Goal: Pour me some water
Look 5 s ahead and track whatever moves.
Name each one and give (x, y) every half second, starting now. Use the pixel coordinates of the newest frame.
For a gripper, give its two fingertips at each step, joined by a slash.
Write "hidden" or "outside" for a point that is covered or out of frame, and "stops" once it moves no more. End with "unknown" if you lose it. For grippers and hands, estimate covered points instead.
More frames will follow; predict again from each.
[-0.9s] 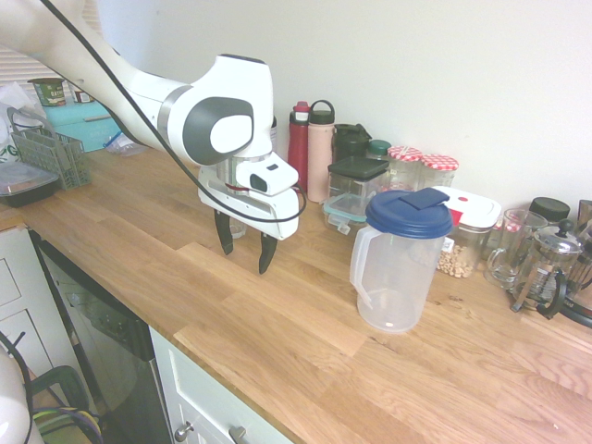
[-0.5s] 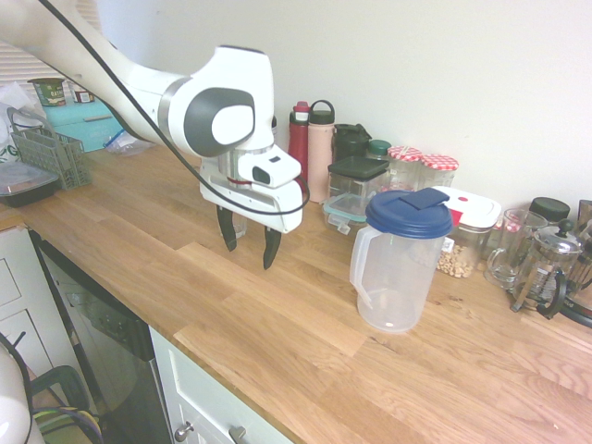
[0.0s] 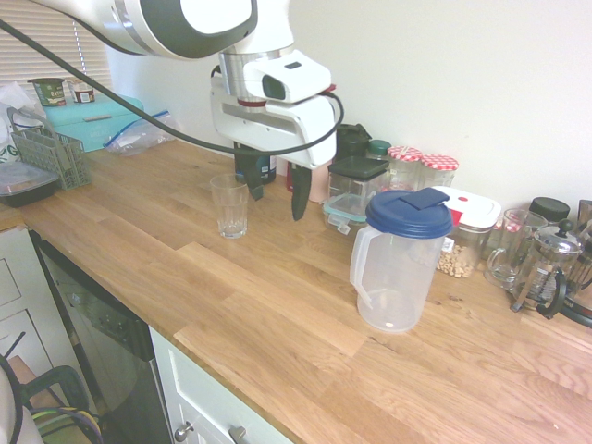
clear plastic pitcher with blue lid: (400, 258) (400, 258) (400, 258) (400, 258) (399, 257) (394, 254) (370, 221) (302, 190) (264, 181) (264, 183) (270, 180)
gripper: (299, 211)/(263, 193) (364, 234)/(323, 211) (382, 253)/(342, 230) (381, 256)/(346, 236) (378, 251)/(359, 240) (371, 248)/(367, 245) (368, 211)/(363, 209) (295, 164)/(290, 164) (269, 151)/(265, 152) (261, 138)/(258, 140) (264, 129)/(261, 131)

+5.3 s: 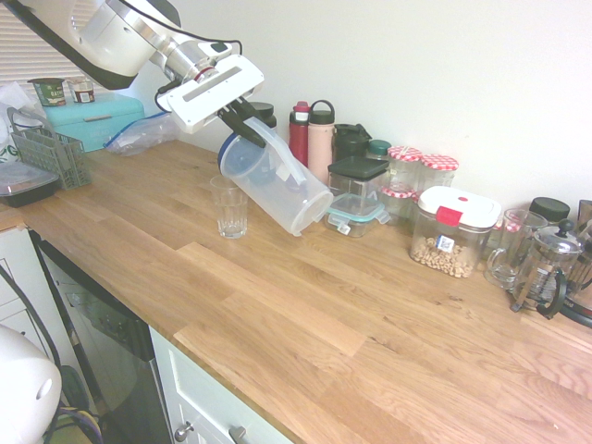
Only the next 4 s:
clear plastic pitcher with blue lid: (275, 177) (274, 171) (283, 152) (317, 147) (338, 195) (367, 218) (382, 246) (384, 248) (386, 253)
gripper: (268, 133)/(266, 134) (264, 132)/(262, 134) (282, 104)/(279, 106) (329, 120)/(325, 121) (335, 175)/(330, 175) (353, 213)/(350, 212) (358, 241)/(355, 239) (362, 246)/(358, 245) (367, 245)/(359, 242)

